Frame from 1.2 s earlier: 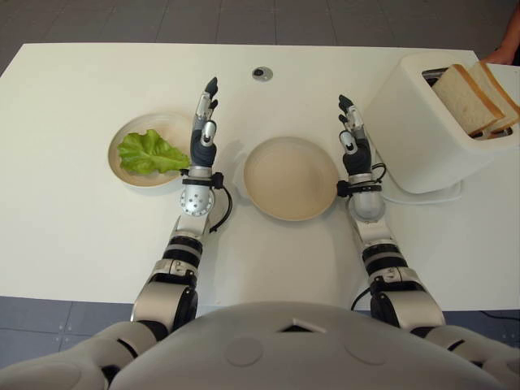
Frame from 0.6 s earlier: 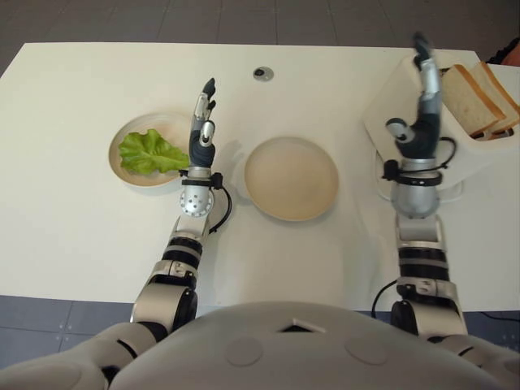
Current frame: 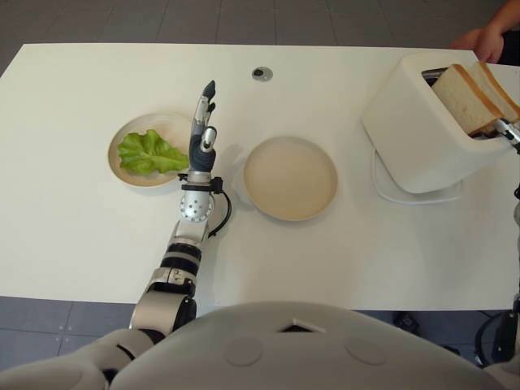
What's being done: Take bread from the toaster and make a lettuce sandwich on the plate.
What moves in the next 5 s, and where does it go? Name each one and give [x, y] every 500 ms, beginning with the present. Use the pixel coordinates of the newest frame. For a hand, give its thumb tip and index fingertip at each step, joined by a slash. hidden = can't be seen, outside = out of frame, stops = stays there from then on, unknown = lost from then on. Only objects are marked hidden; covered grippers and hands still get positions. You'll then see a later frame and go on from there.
white bread slice: [492, 99] [482, 94] [471, 46] [302, 166] [286, 178] [289, 184] [291, 181] [292, 178] [293, 178] [296, 185] [297, 190]
white bread slice: [466, 102] [461, 102] [466, 102] [466, 102] [466, 102] [466, 102] [466, 102] [466, 102] [466, 102] [462, 99] [469, 78]
green lettuce leaf: [150, 154] [150, 154] [150, 154] [150, 154] [150, 154] [147, 146] [217, 158] [286, 169] [294, 166] [295, 181] [298, 188]
round beige plate: [291, 178] [291, 178] [291, 178] [291, 179] [290, 186] [290, 186] [290, 184] [291, 182] [291, 181] [294, 187] [297, 192]
left robot hand: [211, 128]/[213, 81] [208, 128]/[210, 81] [207, 128]/[210, 82] [211, 125]/[207, 73] [218, 134]/[184, 58] [154, 158]/[136, 123] [218, 172]/[217, 134] [282, 186]/[298, 145] [288, 182]/[307, 141] [292, 199]/[305, 158] [284, 189]/[289, 132]
right robot hand: [496, 123]/[518, 84] [488, 113]/[496, 90] [506, 70]/[518, 37] [318, 146]/[317, 130] [335, 159]/[319, 115] [334, 170]/[318, 105] [359, 161]/[350, 86] [383, 151]/[381, 67] [414, 139]/[420, 50] [440, 116]/[463, 64] [469, 83]/[492, 72]

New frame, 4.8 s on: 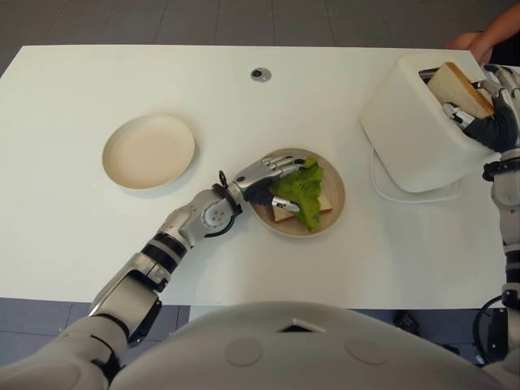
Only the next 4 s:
white bread slice: [297, 190] [297, 190] [297, 190] [299, 188] [300, 185] [297, 184] [296, 162] [297, 129] [298, 127]
white bread slice: [459, 97] [484, 49] [316, 191] [302, 177] [298, 173] [292, 171] [291, 148] [293, 116] [293, 113]
green lettuce leaf: [298, 189] [297, 186] [297, 186] [298, 185] [298, 183] [295, 182] [294, 159] [296, 126] [297, 124]
round beige plate: [297, 192] [297, 192] [297, 192] [298, 190] [299, 188] [296, 187] [294, 163] [295, 126] [296, 124]
left robot hand: [299, 209]/[308, 165] [262, 159]/[261, 84] [221, 167]/[222, 69] [285, 243]/[315, 181] [293, 243]/[323, 193] [293, 254]/[312, 224] [288, 238]/[294, 230] [248, 163]/[259, 126] [209, 138]/[229, 61]
right robot hand: [444, 106]/[474, 85] [507, 47]/[518, 52] [324, 172]/[320, 154] [305, 160]/[305, 144] [327, 155]/[327, 118] [348, 198]/[343, 151] [309, 234]/[304, 223] [324, 163]/[314, 131] [380, 132]/[358, 71]

